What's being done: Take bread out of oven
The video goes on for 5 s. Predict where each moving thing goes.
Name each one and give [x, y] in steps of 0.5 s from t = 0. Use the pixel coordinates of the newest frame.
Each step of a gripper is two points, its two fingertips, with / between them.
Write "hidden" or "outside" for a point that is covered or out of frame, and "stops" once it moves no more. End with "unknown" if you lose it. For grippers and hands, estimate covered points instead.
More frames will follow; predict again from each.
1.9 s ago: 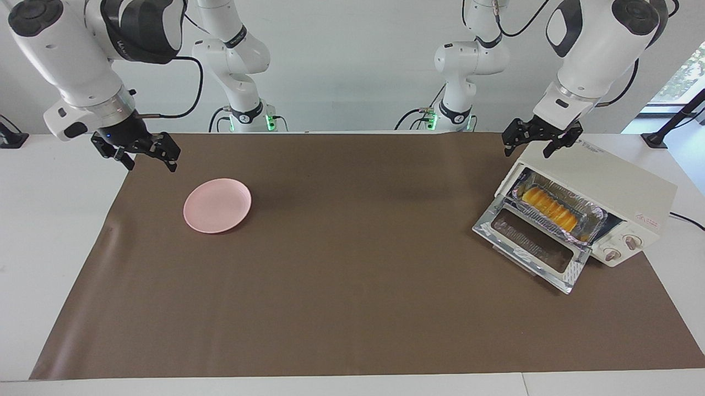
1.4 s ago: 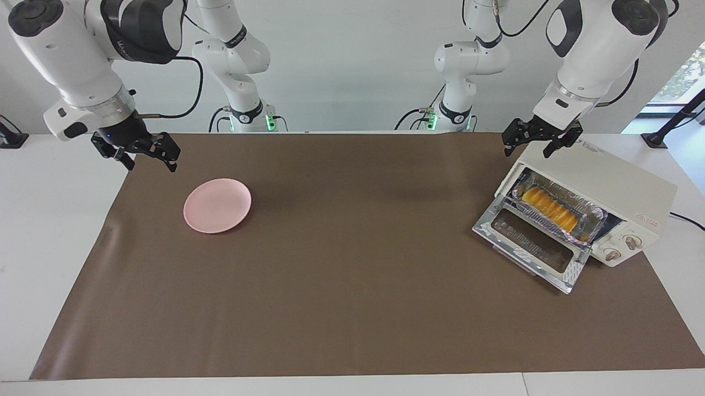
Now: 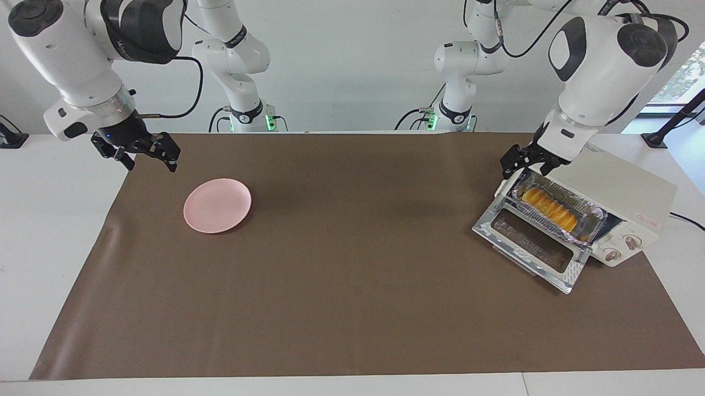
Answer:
robot's left gripper: [506, 183]/[541, 178] [518, 226]/[550, 213] [533, 240]/[559, 220] [528, 241]/[552, 219] [529, 241]/[552, 218] [531, 242]/[551, 218] [533, 241]/[553, 217] [536, 240]/[556, 216] [540, 239]/[559, 214] [538, 244]/[556, 219] [533, 240]/[550, 218]

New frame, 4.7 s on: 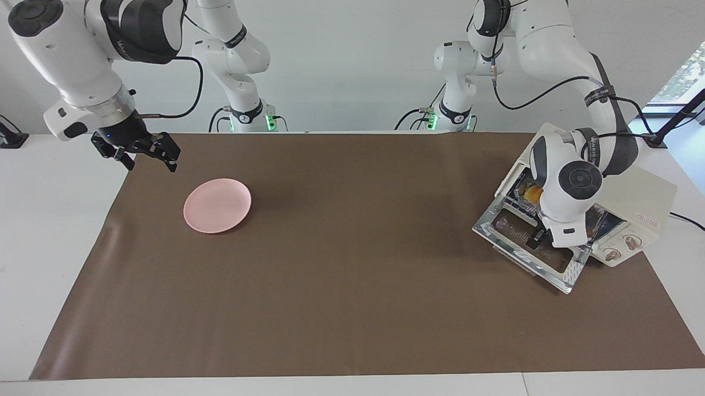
foil tray: [556, 206] [555, 206] [553, 207] [555, 214] [526, 225] [474, 235] [448, 243] [411, 237] [360, 225] [347, 223] [345, 222]
golden ridged bread loaf: [552, 206] [550, 206] [546, 207] [544, 213] [513, 226] [462, 238] [439, 244] [400, 238] [354, 227] [343, 223] [339, 222]
robot's left gripper: [536, 243]/[553, 219] [531, 236]/[547, 217] [534, 227]/[540, 220] [537, 227]/[537, 226] [499, 239]/[499, 239] [443, 247]/[443, 247] [419, 250]/[420, 250] [371, 238]/[371, 238] [331, 224]/[331, 224] [324, 223]/[324, 223] [323, 223]/[323, 223]

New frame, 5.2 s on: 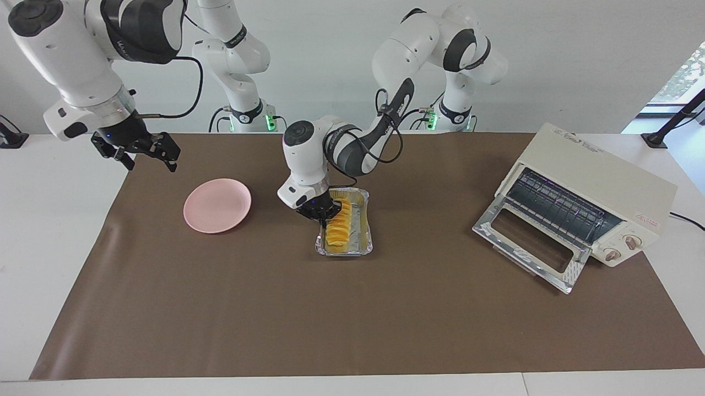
robot's left gripper: [322, 225]/[324, 225] [309, 226]/[332, 225] [308, 234]/[338, 232] [336, 241]/[369, 238] [424, 216]/[462, 213] [501, 189]/[540, 182] [533, 160]/[573, 154] [537, 160]/[574, 157] [529, 165]/[567, 163] [522, 168]/[561, 167] [523, 167]/[561, 167]
robot's right gripper: [132, 167]/[172, 168] [132, 167]/[172, 168] [133, 167]/[172, 169] [136, 167]/[176, 169] [155, 177]/[194, 176] [229, 213]/[265, 212] [276, 222]/[309, 220] [299, 217]/[331, 217] [302, 223]/[333, 223] stops

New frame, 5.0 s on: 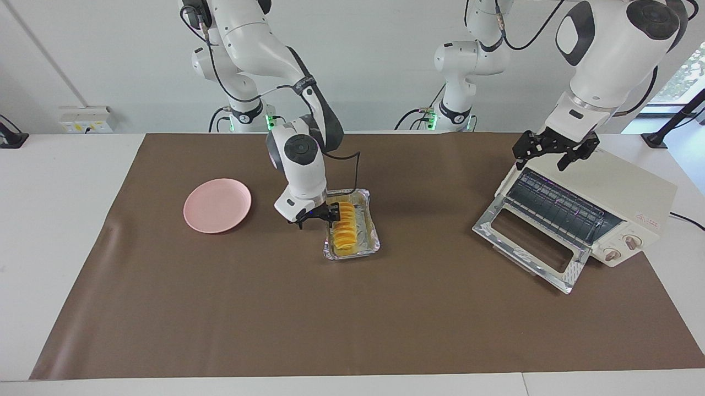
foil tray: [349, 223] [348, 224] [344, 225] [287, 242] [213, 251] [199, 257] [201, 261] [203, 264] stops
golden ridged bread loaf: [345, 224] [344, 224] [338, 227] [285, 243] [215, 253] [203, 257] [204, 262] stops
robot's right gripper: [301, 227]/[328, 226] [316, 227]/[325, 226] [321, 227]/[321, 227] [262, 242]/[263, 242] [188, 251]/[188, 251] [184, 258]/[185, 258] [186, 262]/[187, 262] [185, 262]/[189, 261] [171, 260]/[198, 258] [189, 259]/[218, 257] [191, 262]/[221, 260]

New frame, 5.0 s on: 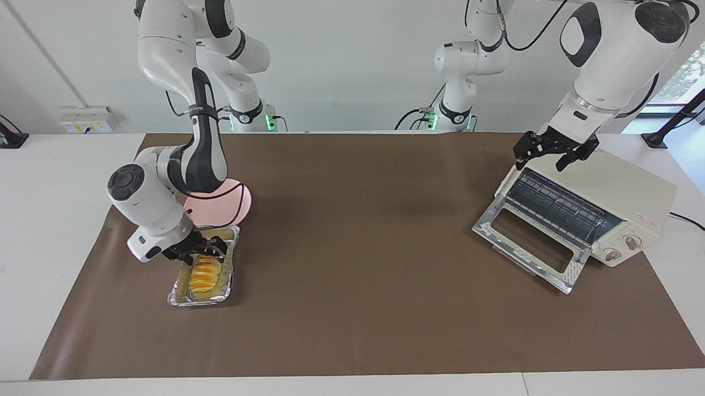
golden ridged bread loaf: [208, 265] [209, 265] [211, 263] [205, 236] [204, 189] [215, 180] [218, 190] [216, 201] stops
robot's right gripper: [191, 262]/[221, 260] [194, 262]/[224, 260] [207, 261]/[215, 260] [202, 232]/[205, 231] [203, 182]/[207, 181] [217, 178]/[220, 178] [219, 191]/[222, 191] [214, 198]/[218, 198] [206, 198]/[227, 198] [183, 194]/[215, 193] [154, 160]/[193, 158]

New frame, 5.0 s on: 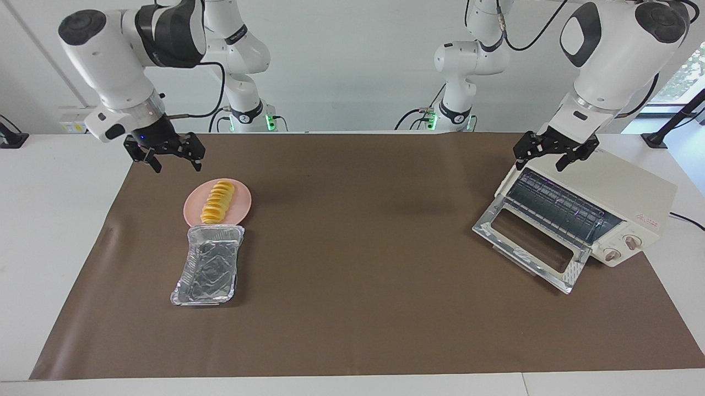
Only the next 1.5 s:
robot's right gripper: [154, 158]/[192, 157] [138, 155]/[178, 155] stops

